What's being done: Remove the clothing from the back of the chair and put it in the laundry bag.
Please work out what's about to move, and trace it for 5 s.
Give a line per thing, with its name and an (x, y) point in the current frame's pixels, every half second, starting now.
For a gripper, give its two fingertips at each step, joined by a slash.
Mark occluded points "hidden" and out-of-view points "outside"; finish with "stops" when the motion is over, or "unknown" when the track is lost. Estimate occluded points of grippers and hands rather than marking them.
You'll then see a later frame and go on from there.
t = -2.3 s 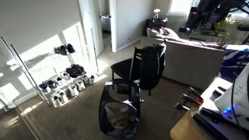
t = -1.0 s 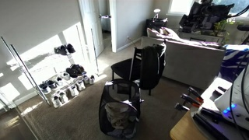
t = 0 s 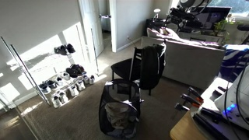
dark green jacket: (152, 65) (152, 65) (152, 65) (152, 65) (152, 65) (152, 65) (152, 65) (152, 65) (154, 64) (157, 59) (157, 53)
gripper: (175, 33)/(166, 29) (174, 33)/(164, 28) (172, 33)/(163, 29) (166, 40)/(159, 35) (160, 46)/(153, 41) (161, 49)/(154, 45) (160, 48)/(156, 45) (158, 46)/(157, 45) (159, 41)/(159, 41) (165, 27)/(165, 27) (164, 16)/(163, 16)

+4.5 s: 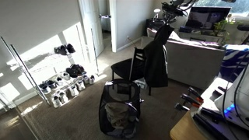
dark green jacket: (157, 59) (157, 52) (158, 47) (157, 46) (155, 43) (144, 44) (131, 46) (120, 48) (114, 49) (116, 51) (118, 51)
gripper: (165, 27)/(165, 26) (163, 15)/(163, 15) (159, 4)/(158, 4) (159, 4)/(158, 4) outside outside outside outside outside outside outside

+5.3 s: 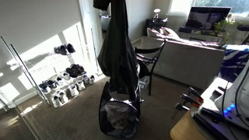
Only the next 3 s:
dark green jacket: (119, 51) (118, 65) (118, 80) (118, 89) stops
gripper: outside outside outside outside outside (137, 6)/outside (144, 12)/(135, 2)

